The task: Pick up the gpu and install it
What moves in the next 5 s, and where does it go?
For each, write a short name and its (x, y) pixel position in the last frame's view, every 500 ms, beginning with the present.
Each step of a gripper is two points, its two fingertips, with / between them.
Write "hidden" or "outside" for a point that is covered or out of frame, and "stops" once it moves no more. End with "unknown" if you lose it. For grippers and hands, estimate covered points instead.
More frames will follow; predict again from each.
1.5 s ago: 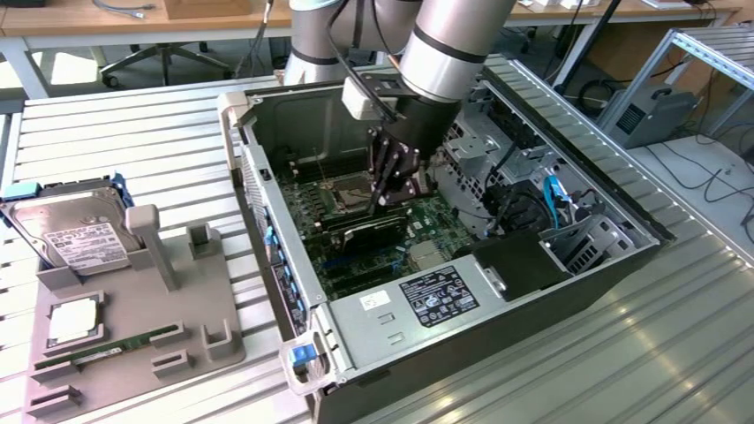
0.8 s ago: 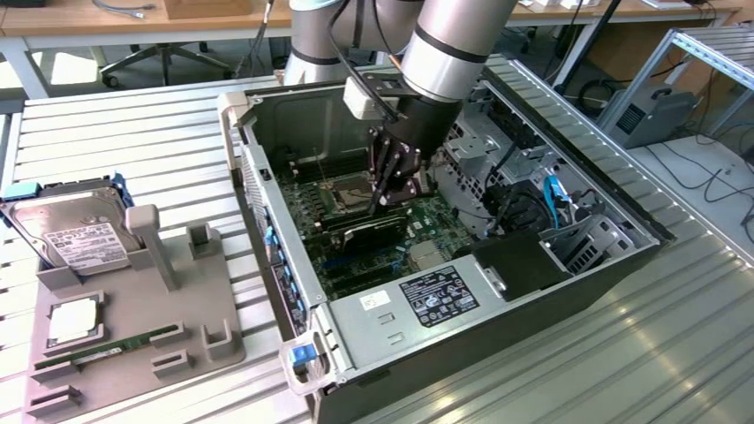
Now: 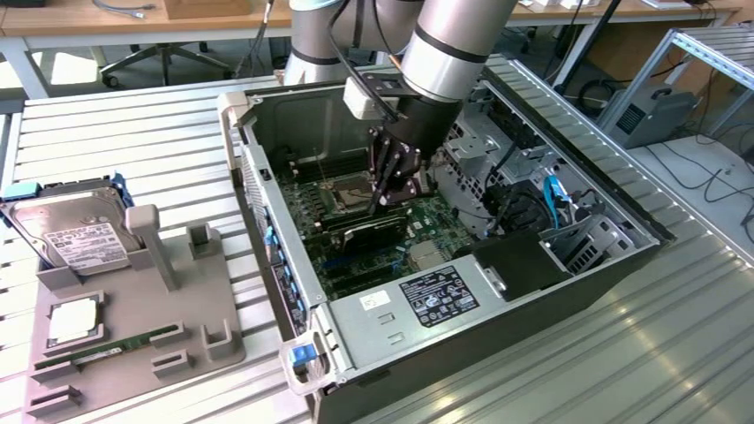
gripper: (376, 209)/(377, 209) (381, 209)/(381, 209) (389, 207)/(389, 208) (395, 206)/(396, 206) (396, 208)/(396, 208) (389, 212)/(389, 212) (374, 217)/(374, 217) (355, 222)/(356, 222) (350, 223)/(350, 224) (341, 225)/(342, 226) (340, 224)/(340, 224)

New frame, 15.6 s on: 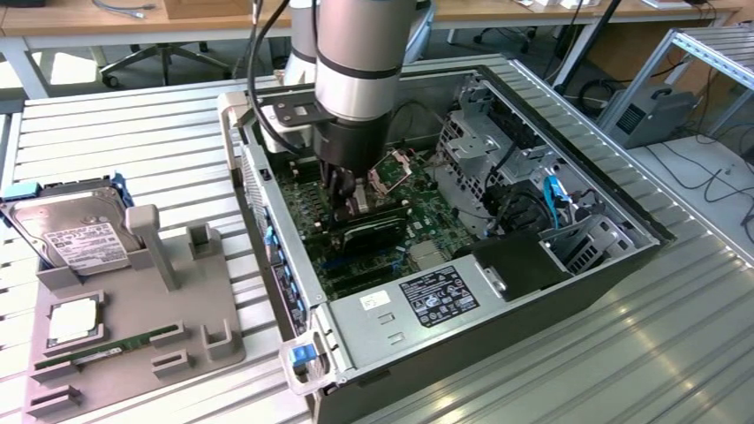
gripper: (337, 224)/(338, 224) (338, 222)/(338, 222) (338, 222)/(338, 222) (337, 224)/(337, 225) (337, 225)/(337, 225) (335, 226)/(335, 226) (335, 225)/(335, 225) (334, 219)/(335, 220) (331, 224)/(331, 224) (323, 227)/(324, 227) (317, 229)/(317, 229)

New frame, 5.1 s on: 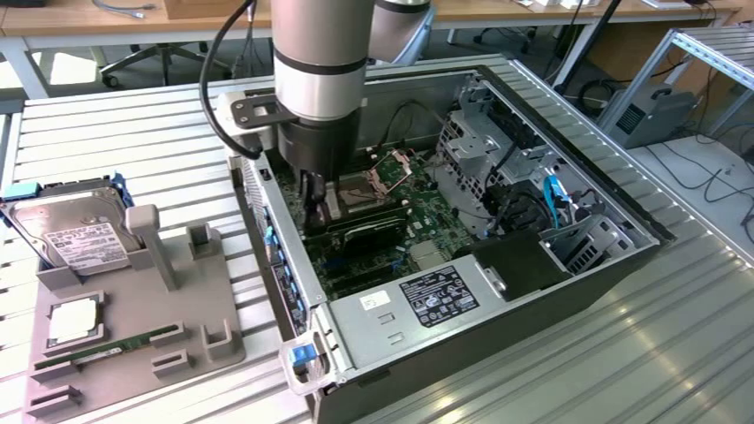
gripper: (316, 229)/(317, 229) (313, 230)/(313, 231) (308, 232)/(309, 232) (305, 233)/(305, 233) (304, 234)/(304, 234) (314, 233)/(314, 233) (339, 228)/(339, 229) (332, 231)/(333, 231) stops

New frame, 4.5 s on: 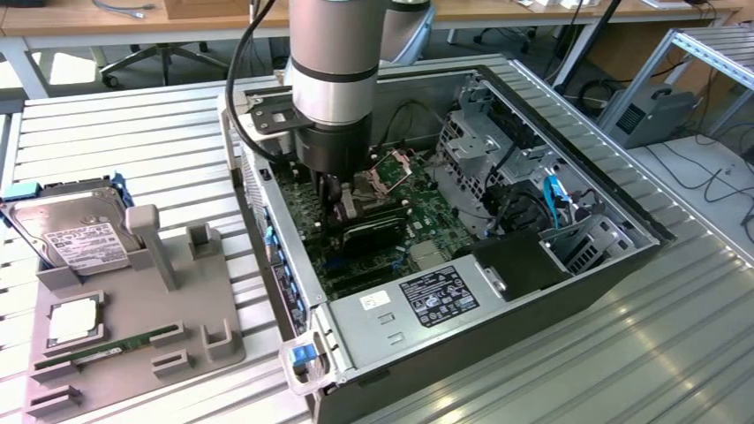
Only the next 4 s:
gripper: (329, 230)/(329, 231) (329, 230)/(329, 231) (332, 227)/(332, 228) (338, 224)/(339, 224) (351, 220)/(351, 220) (365, 216)/(365, 216) (379, 212)/(379, 212) (387, 210)/(387, 210) (390, 209)/(390, 209)

